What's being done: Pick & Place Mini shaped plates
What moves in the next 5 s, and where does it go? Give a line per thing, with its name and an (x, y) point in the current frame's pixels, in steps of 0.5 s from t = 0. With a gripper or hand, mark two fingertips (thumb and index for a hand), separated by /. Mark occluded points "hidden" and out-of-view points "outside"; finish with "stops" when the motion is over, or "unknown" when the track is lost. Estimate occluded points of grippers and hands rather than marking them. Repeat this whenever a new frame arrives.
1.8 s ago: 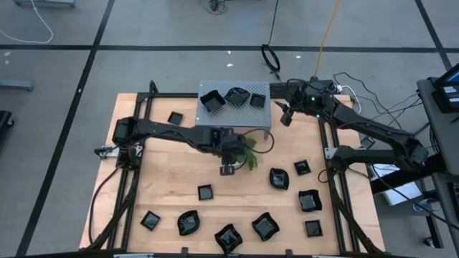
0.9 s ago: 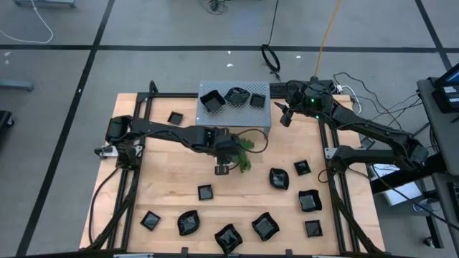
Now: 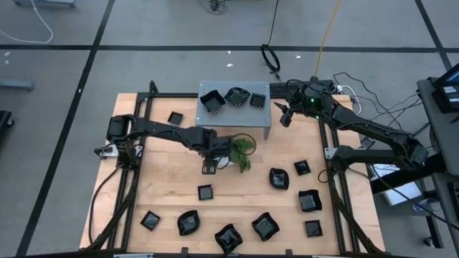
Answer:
robot's left gripper: (214, 151)/(214, 161) (220, 153)/(220, 161) (218, 155)/(218, 163) (205, 150)/(206, 158) (190, 151)/(193, 160) (179, 153)/(182, 161) (177, 135)/(181, 143) (190, 127)/(195, 134) (205, 124)/(210, 130) (212, 121)/(216, 128) (212, 120)/(216, 127)
robot's right gripper: (274, 102)/(278, 96) (274, 102)/(278, 96) (274, 102)/(278, 96) (274, 102)/(278, 96) (274, 102)/(278, 97) (274, 110)/(278, 104) (276, 133)/(279, 129) (282, 160)/(283, 154) (280, 169)/(280, 163) (280, 170)/(281, 164) (284, 174)/(287, 170)

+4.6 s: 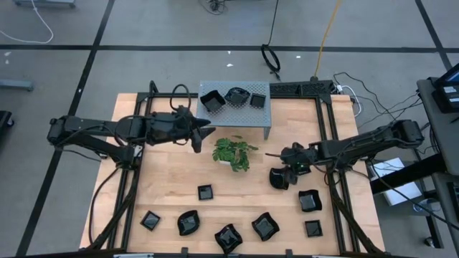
black leaf-shaped dish: (279, 178) (279, 178) (277, 176) (273, 172) (269, 143) (262, 108) (250, 90) (244, 92) (244, 94) (255, 97) (259, 99)
human hand: outside outside outside outside outside outside (290, 251)/(284, 256) (276, 247)/(271, 254) (275, 247)/(270, 254) (282, 250)/(277, 256) outside
robot's left gripper: (212, 121)/(216, 128) (212, 120)/(216, 127) (212, 120)/(216, 127) (212, 120)/(216, 127) (212, 119)/(216, 127) (213, 110)/(217, 117) (209, 90)/(214, 98) (203, 76)/(208, 83) (200, 72)/(206, 78) stops
robot's right gripper: (280, 170)/(282, 164) (284, 175)/(287, 171) (285, 174)/(288, 173) (279, 169)/(279, 169) (274, 143)/(274, 143) (269, 88)/(269, 88) (252, 78)/(252, 78) (246, 82)/(246, 82) (246, 83)/(246, 82) (244, 81)/(244, 78) (262, 98)/(262, 95)

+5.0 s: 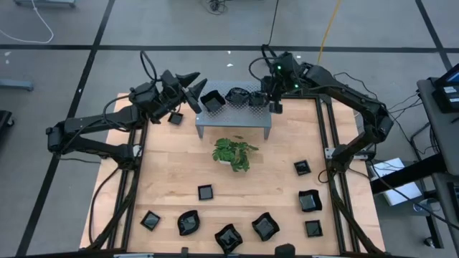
black leaf-shaped dish: (259, 99) (260, 100) (258, 101) (260, 101) (260, 101) (258, 97) (249, 92) (238, 95) stops
robot's right gripper: (261, 97)/(261, 93) (264, 112)/(262, 103) (263, 109)/(261, 104) (261, 113)/(260, 107) (259, 109)/(259, 107) (258, 107)/(258, 107) (247, 101)/(247, 101) (239, 100)/(240, 99) (246, 99)/(248, 92) (280, 134)/(283, 130) (288, 167)/(292, 165)

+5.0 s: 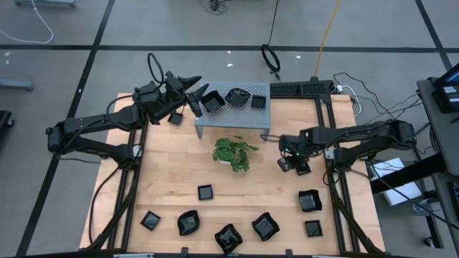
small black square plate: (302, 168) (302, 168) (303, 166) hidden hidden hidden (258, 101) stops
robot's right gripper: (289, 167)/(293, 165) (296, 168)/(301, 165) (296, 167)/(299, 165) (300, 162)/(300, 162) (281, 116)/(281, 116) (258, 94)/(258, 94) (256, 100)/(256, 100) (258, 101)/(258, 101) (257, 103)/(257, 102) (256, 104)/(258, 100) (265, 115)/(268, 111)

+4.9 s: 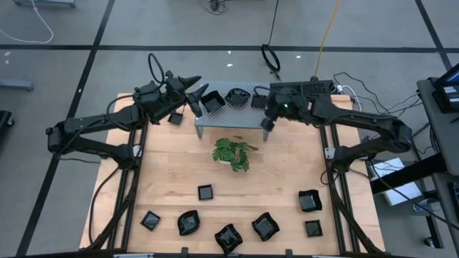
black wavy square bowl: (310, 201) (310, 201) (310, 201) (310, 201) (309, 199) (294, 192) (269, 180) (254, 178) stops
robot's left gripper: (202, 76)/(208, 83) (202, 76)/(208, 83) (202, 77)/(208, 83) (205, 83)/(211, 89) (207, 86)/(212, 93) (207, 87)/(212, 94) (209, 89)/(213, 95) (212, 97)/(215, 103) (229, 142)/(228, 153) (243, 165)/(242, 175) (249, 180)/(246, 189)
robot's right gripper: (261, 107)/(264, 104) (293, 170)/(294, 167) (311, 191)/(310, 185) (304, 196)/(302, 190) (301, 193)/(301, 192) (288, 184)/(288, 184) (263, 168)/(263, 168) (253, 169)/(254, 168) (261, 167)/(262, 163) (276, 149)/(277, 145) (278, 146)/(279, 142)

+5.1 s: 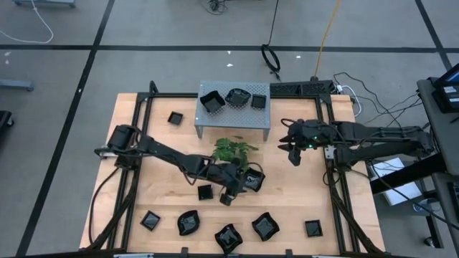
black wavy square bowl: (252, 179) (253, 180) (253, 180) (251, 178) (262, 177) (257, 142) (223, 93) (215, 97) (213, 100) stops
robot's left gripper: (250, 182)/(247, 191) (245, 183)/(241, 190) (248, 182)/(242, 187) (245, 180)/(241, 185) (256, 187)/(256, 187) (257, 149)/(257, 149) (219, 97)/(219, 97) (213, 104)/(213, 105) (212, 108)/(213, 109) (212, 106)/(214, 112) (194, 99)/(197, 108)
robot's right gripper: (278, 146)/(279, 142) (277, 146)/(279, 142) (278, 142)/(279, 137) (278, 146)/(279, 141) (275, 145)/(277, 141) (276, 143)/(278, 138) (276, 138)/(278, 133) (278, 130)/(280, 126) (279, 125)/(282, 121) stops

